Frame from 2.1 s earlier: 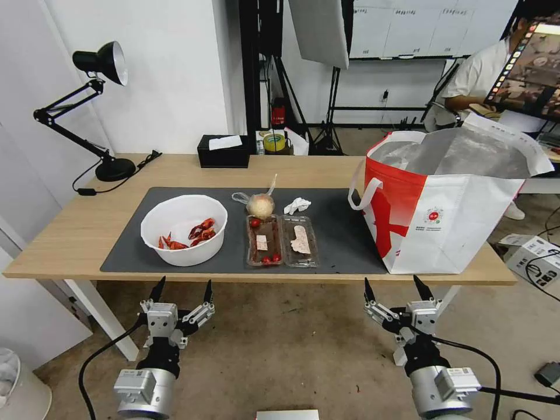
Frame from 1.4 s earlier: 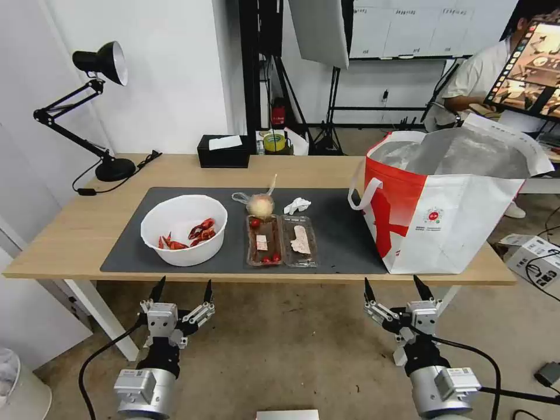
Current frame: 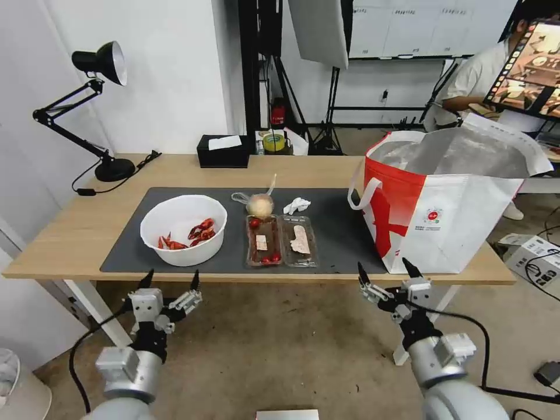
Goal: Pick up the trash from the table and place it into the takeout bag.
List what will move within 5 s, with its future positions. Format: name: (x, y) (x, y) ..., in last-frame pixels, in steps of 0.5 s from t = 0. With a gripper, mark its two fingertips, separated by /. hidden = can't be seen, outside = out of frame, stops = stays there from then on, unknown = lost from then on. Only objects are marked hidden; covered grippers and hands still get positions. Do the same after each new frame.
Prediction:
robot's left gripper: (150, 272)/(197, 271) (136, 261)/(181, 257) (129, 268)/(176, 262) (127, 271)/(174, 265) (127, 276)/(174, 270) (127, 278)/(174, 273) stops
robot's right gripper: (402, 260)/(359, 265) (386, 240)/(349, 246) (380, 247)/(345, 254) (358, 254)/(330, 246) (328, 264)/(313, 240) (309, 270)/(299, 241) (299, 272)/(293, 242) (297, 271)/(291, 241) (296, 271)/(290, 240) stops

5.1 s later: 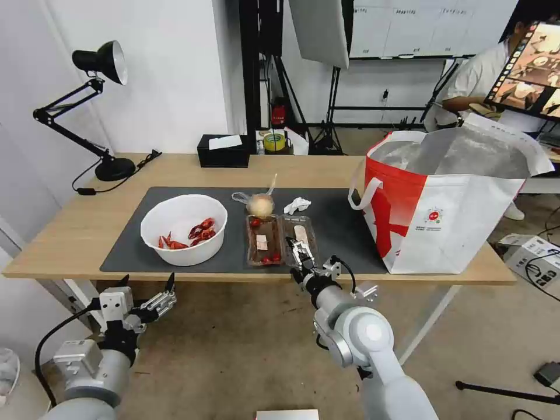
clear plastic clamshell box: (281, 241) (281, 241) (281, 241) (281, 238) (277, 234) (270, 234) (264, 237) stops
robot's left gripper: (126, 278)/(174, 275) (126, 279)/(173, 276) (126, 280)/(174, 276) (126, 281)/(174, 277) (124, 282)/(171, 277) (121, 281)/(169, 276) (117, 280)/(166, 275) (116, 277)/(166, 273) (115, 275)/(164, 270) (122, 267)/(170, 263) (124, 266)/(172, 262)
robot's right gripper: (292, 270)/(286, 239) (289, 269)/(284, 238) (291, 265)/(285, 235) (291, 260)/(283, 231) (297, 246)/(285, 218) (283, 236)/(272, 208) (254, 246)/(240, 217) (277, 213)/(252, 197) (276, 180)/(253, 183) (258, 198)/(253, 200) (257, 210)/(257, 210)

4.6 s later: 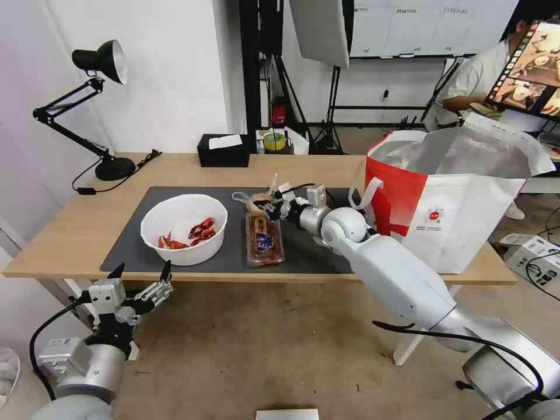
robot's left gripper: (122, 267)/(170, 262) (124, 265)/(172, 261) (126, 264)/(174, 261) (139, 257)/(185, 255) (190, 242)/(226, 243) (219, 251)/(246, 247) (223, 255)/(245, 245) (229, 254)/(251, 243) (237, 253)/(260, 241) (238, 253)/(262, 241) (240, 252)/(264, 239)
robot's right gripper: (257, 202)/(255, 203) (255, 212)/(255, 212) (254, 218)/(254, 218) (256, 219)/(256, 219) (256, 214)/(256, 214) stops

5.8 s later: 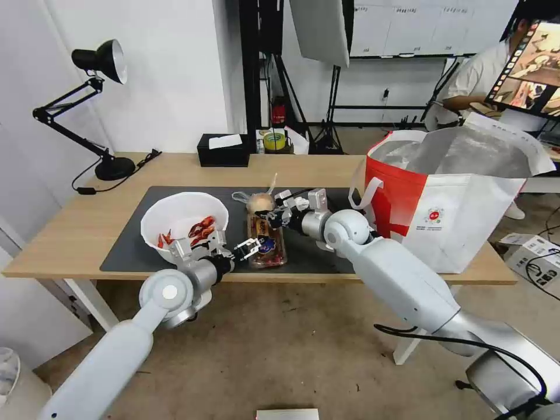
clear plastic clamshell box: (266, 240) (266, 240) (266, 240) (268, 240) (271, 240) (272, 240) (270, 237) (268, 233) (274, 218) (287, 196) (316, 157)
robot's left gripper: (245, 252)/(268, 238) (248, 251)/(271, 237) (248, 250)/(271, 237) (252, 249)/(271, 238) (262, 247)/(268, 244) (264, 246)/(264, 246) (264, 245)/(264, 245) (261, 244)/(261, 244) (258, 230)/(258, 230) (270, 203)/(270, 203) (304, 164)/(304, 164)
robot's right gripper: (257, 214)/(257, 214) (258, 214)/(258, 214) (256, 215)/(256, 215) (257, 214)/(257, 214) (258, 213)/(258, 213) (260, 210)/(260, 210) (279, 193)/(279, 193) (316, 210)/(311, 212) (351, 239)/(326, 248) (363, 273)/(328, 286) (357, 284)/(321, 298)

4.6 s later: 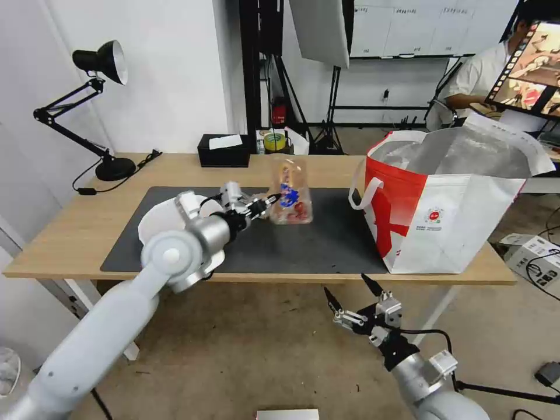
clear plastic clamshell box: (290, 192) (321, 146) (367, 140) (413, 134) hidden hidden hidden hidden hidden hidden hidden
robot's left gripper: (278, 197)/(278, 197) (314, 145)/(314, 145) (380, 108)/(380, 108) (414, 130)/(414, 130) (415, 147)/(420, 147) (398, 133)/(431, 128) (318, 142)/(355, 152) (266, 174)/(298, 193) (207, 208)/(242, 224) (173, 248)/(209, 259) (158, 268)/(195, 273)
robot's right gripper: (362, 276)/(327, 290) (354, 287)/(318, 301) (352, 292)/(316, 305) (345, 300)/(309, 314) (345, 301)/(309, 315) (344, 299)/(308, 313) (349, 288)/(313, 302) (352, 282)/(314, 296) (355, 277)/(318, 289) (366, 276)/(327, 285) (368, 277)/(329, 286)

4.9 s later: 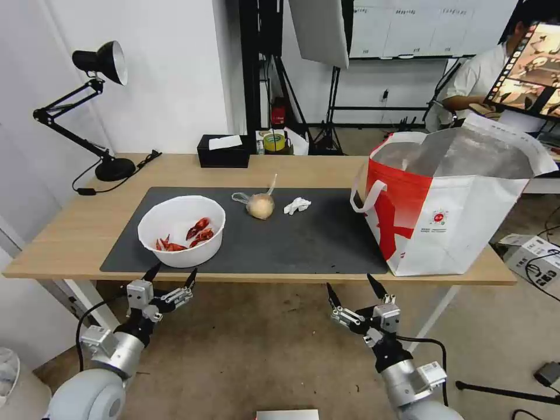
robot's right gripper: (368, 277)/(329, 286) (368, 278)/(329, 287) (354, 246)/(316, 257) (309, 211)/(276, 224) (317, 196)/(284, 200) (319, 194)/(288, 197) (312, 197)/(282, 200) (309, 199)/(279, 202) (309, 202)/(279, 205) (309, 202)/(284, 204) (303, 202)/(293, 203)

